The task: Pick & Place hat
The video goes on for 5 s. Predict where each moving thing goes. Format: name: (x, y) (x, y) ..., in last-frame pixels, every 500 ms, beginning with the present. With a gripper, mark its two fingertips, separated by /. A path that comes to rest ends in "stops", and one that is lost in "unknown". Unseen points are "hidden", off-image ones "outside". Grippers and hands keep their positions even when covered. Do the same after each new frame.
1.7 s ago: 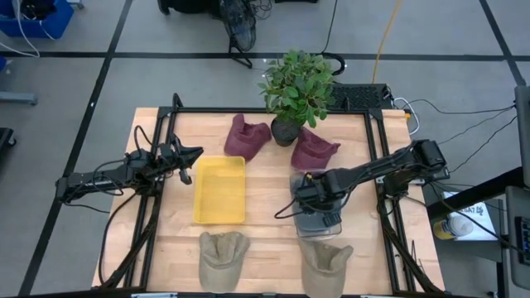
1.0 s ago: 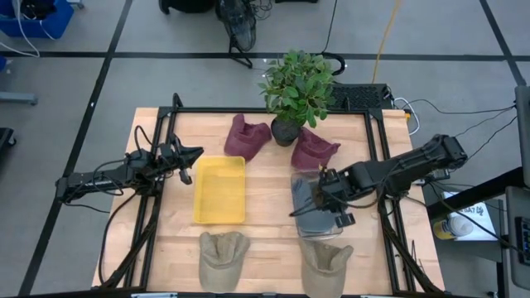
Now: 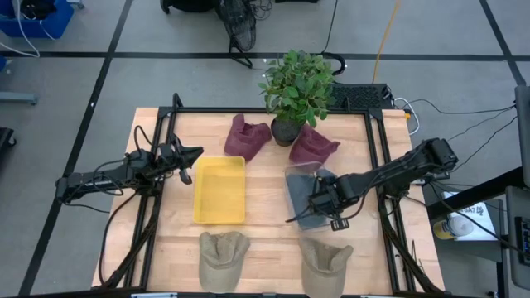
robot's right gripper: (326, 207)/(326, 207) (316, 209)/(316, 209) (298, 183)/(298, 183) (301, 176)/(301, 176) (312, 175)/(312, 175) (305, 175)/(305, 173) (295, 184)/(294, 177) (332, 178)/(331, 178) (336, 184)/(336, 184) stops

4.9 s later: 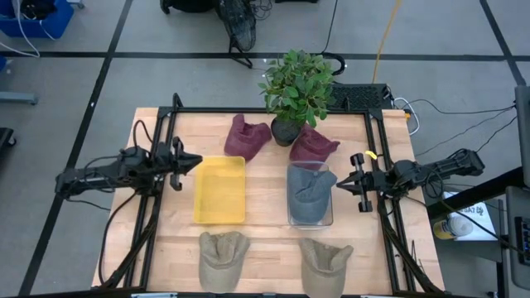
beige cap: (222, 261) (222, 261) (222, 261) (222, 261) (222, 261) (222, 261) (222, 262) (224, 259) (227, 231) (226, 191) (225, 188)
robot's left gripper: (203, 157)/(203, 159) (213, 177)/(213, 179) (220, 221)/(220, 221) (217, 248)/(217, 262) (219, 257)/(219, 274) (222, 254)/(222, 271) (221, 255)/(221, 269) (220, 274)/(220, 274) (226, 235)/(226, 235) (223, 196)/(223, 196) (223, 191)/(223, 191)

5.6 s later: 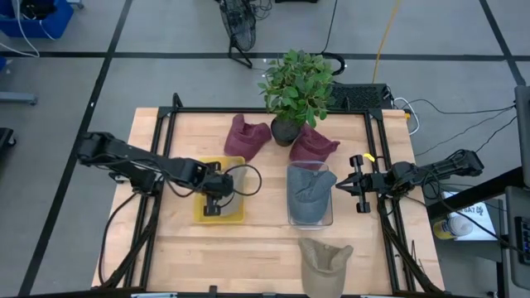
beige cap: (325, 268) (325, 268) (325, 268) (325, 268) (325, 268) (325, 268) (325, 268) (325, 268) (323, 268) (325, 268) (308, 274)
robot's left gripper: (224, 192)/(224, 192) (222, 196)/(222, 196) (222, 194)/(222, 200) (222, 183)/(223, 197) (260, 208)/(259, 215) (292, 234)/(292, 236) (322, 257)/(317, 272) (319, 258)/(313, 276) (316, 257)/(310, 273) (315, 265)/(314, 268) (295, 273)/(295, 274)

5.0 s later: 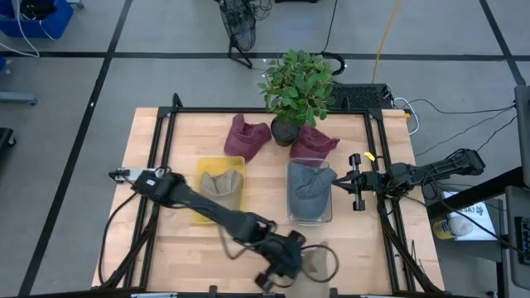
beige cap: (308, 274) (251, 222) (227, 191) (222, 188) (222, 190) (224, 190) (225, 190) (225, 190) (224, 190) (220, 197) (222, 202)
yellow plastic tray: (219, 190) (219, 190) (219, 190) (219, 190) (220, 190) (221, 190) (222, 190) (222, 190) (221, 191) (218, 197) (220, 201)
robot's left gripper: (295, 273)/(295, 274) (236, 218)/(236, 218) (215, 194)/(215, 194) (210, 186)/(210, 186) (210, 187)/(210, 187) (215, 185)/(214, 186) (218, 181)/(216, 187) (229, 179)/(229, 179) (226, 185)/(226, 185) (225, 192)/(225, 193) (234, 191)/(235, 194)

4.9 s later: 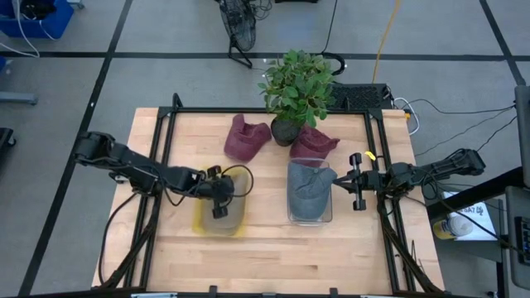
robot's left gripper: (233, 192)/(233, 194) (238, 184)/(238, 188) (239, 164)/(239, 164) (241, 135)/(241, 135) (237, 125)/(237, 127) (236, 119)/(236, 119) (244, 121)/(244, 125) (243, 125)/(241, 139) (242, 125)/(240, 139) (245, 131)/(245, 145) (245, 131)/(245, 144)

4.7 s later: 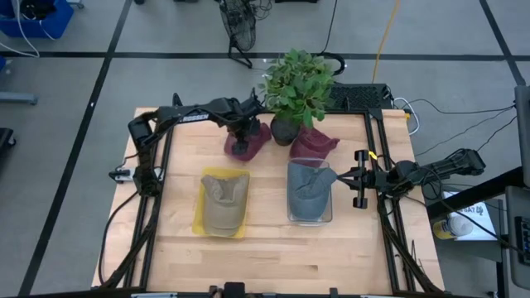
maroon cap: (246, 138) (245, 137) (239, 129) (226, 138) (224, 175) (224, 203) stops
robot's left gripper: (245, 132)/(245, 146) (245, 133)/(244, 142) (240, 131)/(240, 131) (222, 137)/(222, 137) (218, 175)/(218, 176) (220, 204)/(220, 204) (224, 208)/(224, 208) (223, 208)/(223, 209) (224, 200)/(224, 210) (232, 169)/(232, 171) (239, 154)/(239, 154)

